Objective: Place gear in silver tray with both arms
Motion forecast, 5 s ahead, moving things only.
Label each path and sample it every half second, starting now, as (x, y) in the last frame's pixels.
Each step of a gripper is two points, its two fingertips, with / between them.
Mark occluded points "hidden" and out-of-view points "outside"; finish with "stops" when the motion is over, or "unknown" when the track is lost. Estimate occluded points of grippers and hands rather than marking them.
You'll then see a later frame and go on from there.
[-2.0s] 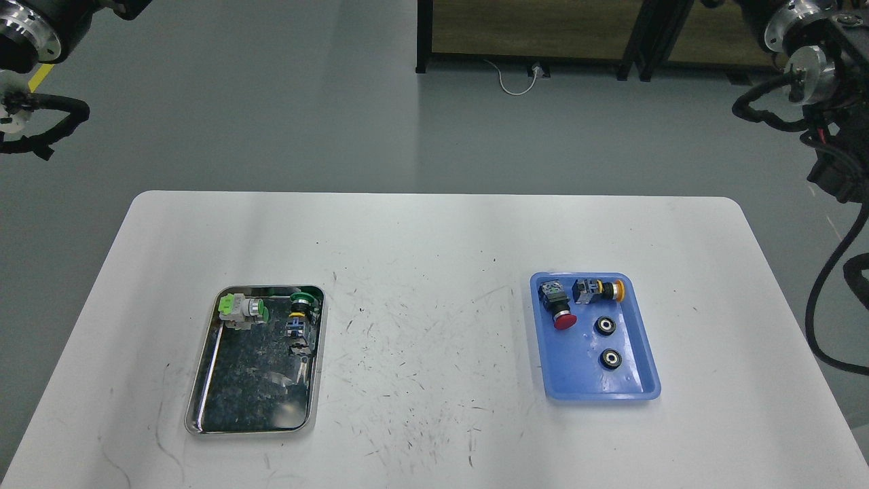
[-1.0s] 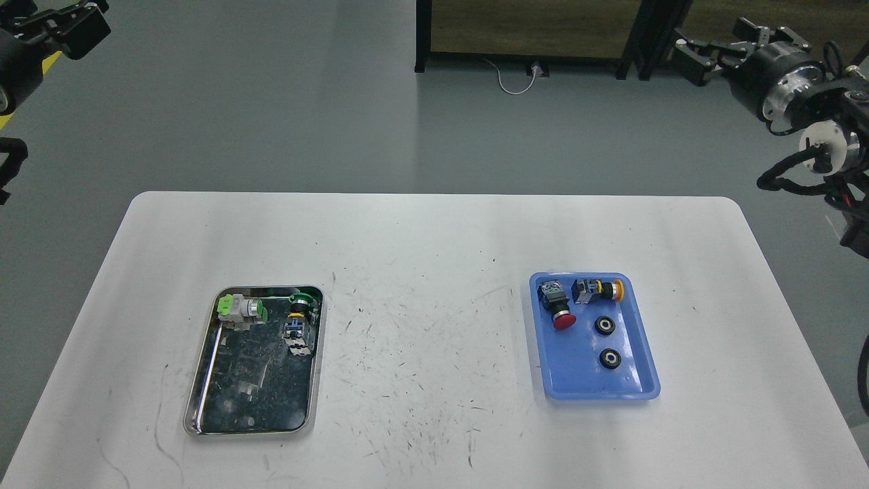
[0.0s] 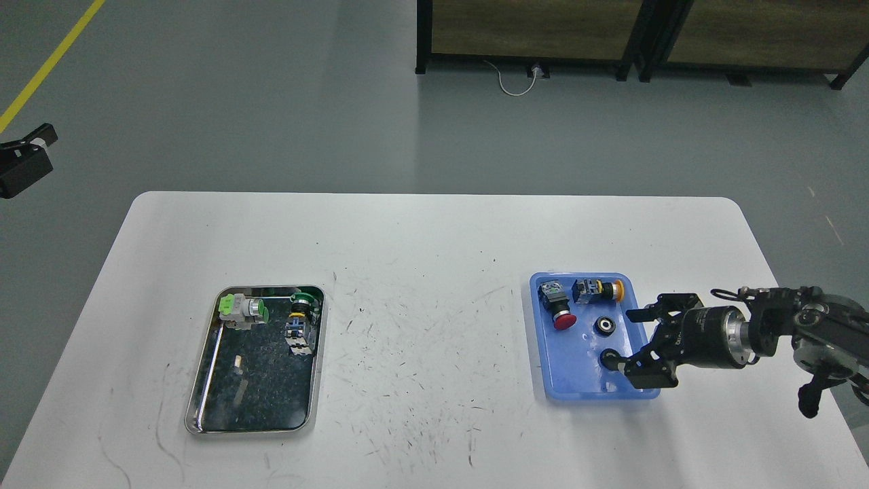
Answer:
small black gear: (611, 359) (611, 359) (611, 359) (611, 359) (610, 361) (610, 359) (571, 295) (483, 324) (428, 352) (407, 355) (405, 357)
robot's left gripper: (11, 101)/(34, 163) (10, 99)/(33, 162) (9, 94)/(34, 157) (14, 94)/(38, 156) (12, 94)/(36, 156) (12, 94)/(37, 156) (14, 94)/(38, 157) (42, 105)/(63, 166) (41, 108)/(61, 169) (35, 108)/(56, 169) (121, 105)/(136, 163)
robot's right gripper: (604, 304)/(631, 343) (598, 342)/(625, 377) (607, 325)/(632, 361) (596, 331)/(618, 363) (602, 340)/(614, 358) (606, 338)/(613, 349) (547, 270)/(554, 284) (473, 303)/(484, 312) (408, 337)/(424, 343) (391, 333)/(424, 345) (525, 211)/(548, 240)

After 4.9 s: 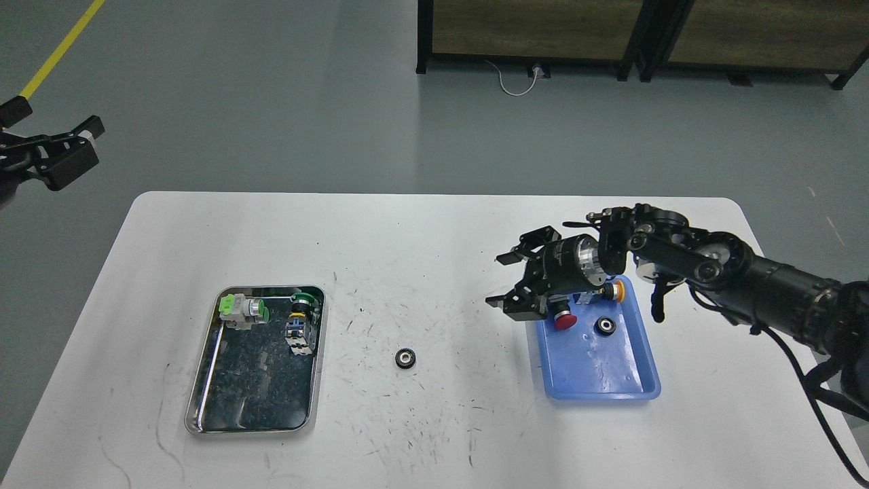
small black gear: (405, 357) (405, 357) (405, 357) (405, 357) (405, 357) (405, 357) (406, 358) (400, 336) (317, 320) (259, 368) (249, 388)
robot's left gripper: (96, 98)/(115, 157) (307, 217)/(299, 259) (398, 304)/(383, 342) (426, 329)/(409, 364) (420, 346)/(398, 378) (418, 345)/(400, 371) (422, 352)/(413, 366) (422, 349)/(418, 355) (323, 302)/(320, 308) (265, 369)/(261, 378) (258, 377)/(248, 401)
robot's right gripper: (506, 230)/(532, 256) (683, 98)/(686, 143) (711, 96)/(712, 142) (712, 108)/(714, 153) (712, 114)/(713, 159) (712, 114)/(714, 159) (712, 118)/(713, 163) (711, 119)/(713, 164) (706, 116)/(708, 161) (669, 129)/(673, 172) (634, 160)/(645, 199)

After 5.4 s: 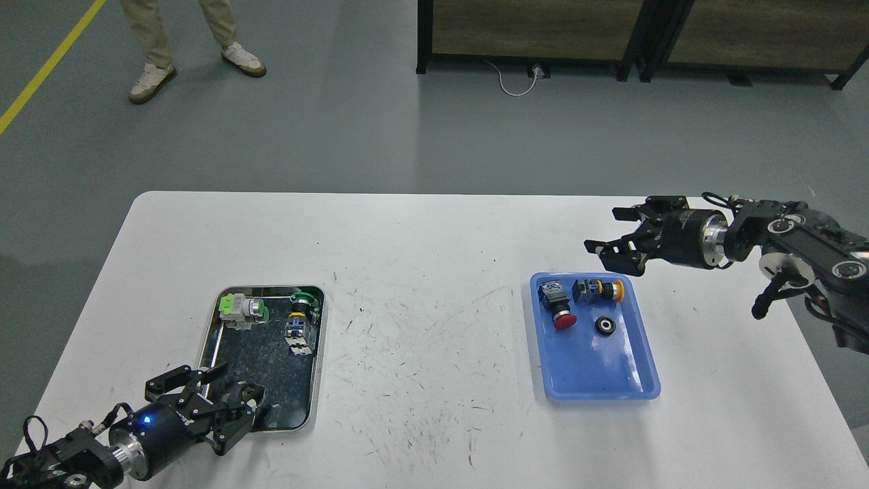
small black gear: (606, 326) (606, 326) (606, 326) (606, 326) (602, 328) (598, 327) (569, 299) (488, 285) (416, 340) (396, 352) (394, 346)
robot's left gripper: (251, 366)/(240, 405) (202, 293)/(200, 338) (129, 220)/(141, 270) (123, 209)/(136, 260) (120, 207)/(133, 258) (119, 207)/(133, 258) (110, 197)/(123, 248) (113, 190)/(125, 242) (122, 202)/(131, 254) (132, 212)/(140, 262) (261, 249)/(257, 292)
robot's right gripper: (594, 204)/(610, 239) (579, 294)/(601, 325) (598, 292)/(619, 324) (595, 295)/(615, 327) (596, 302)/(609, 323) (598, 307)/(605, 318) (579, 263)/(585, 275) (457, 261)/(468, 270) (394, 329)/(413, 336) (375, 320)/(411, 334) (564, 172)/(586, 205)

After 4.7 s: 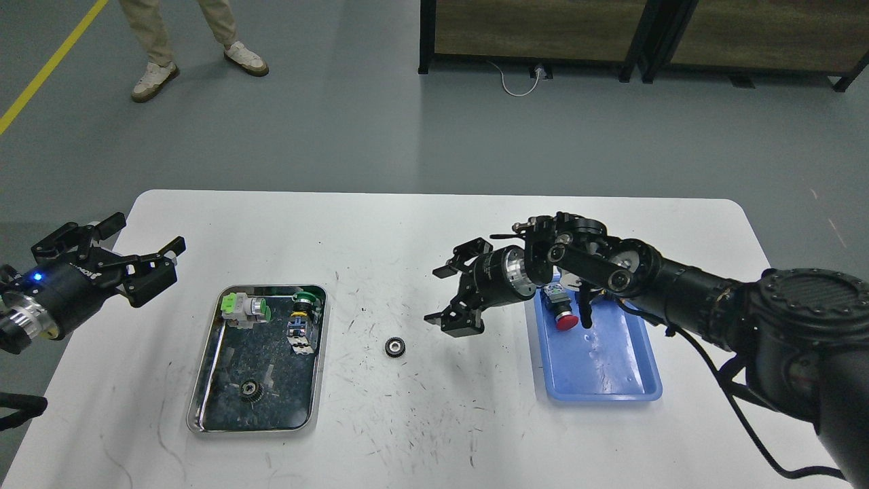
small black gear: (395, 346) (393, 346) (392, 346) (392, 346) (392, 346) (394, 347) (398, 350) (397, 349) (335, 302) (237, 336) (231, 352)
robot's left gripper: (168, 214)/(172, 263) (324, 287)/(314, 326) (390, 330)/(373, 366) (411, 334)/(392, 368) (408, 336)/(390, 367) (409, 343)/(397, 363) (408, 347)/(402, 356) (406, 347)/(401, 355) (341, 287)/(338, 296) (242, 337)/(238, 346) (242, 346)/(237, 358)
robot's right gripper: (431, 260)/(463, 281) (649, 125)/(661, 165) (691, 111)/(699, 154) (691, 116)/(699, 159) (691, 116)/(700, 159) (691, 116)/(699, 159) (691, 116)/(700, 159) (691, 116)/(700, 159) (692, 112)/(700, 156) (668, 118)/(675, 161) (656, 120)/(664, 162)

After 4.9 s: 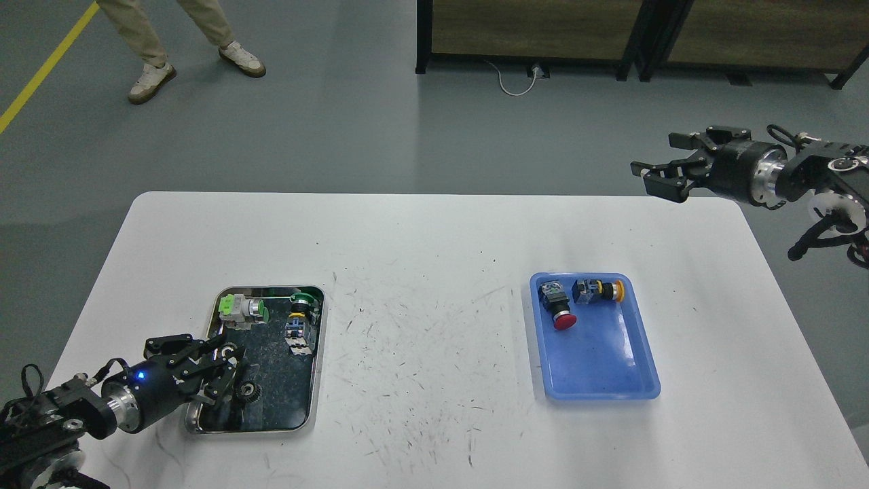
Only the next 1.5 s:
small black gear: (230, 352) (245, 357) stops
robot's left gripper: (239, 345)/(234, 358) (254, 330)/(238, 370) (168, 191)/(168, 239) (119, 28)/(131, 92)
robot's right gripper: (656, 120)/(664, 162) (657, 120)/(665, 163) (689, 80)/(689, 130) (760, 14)/(739, 71)

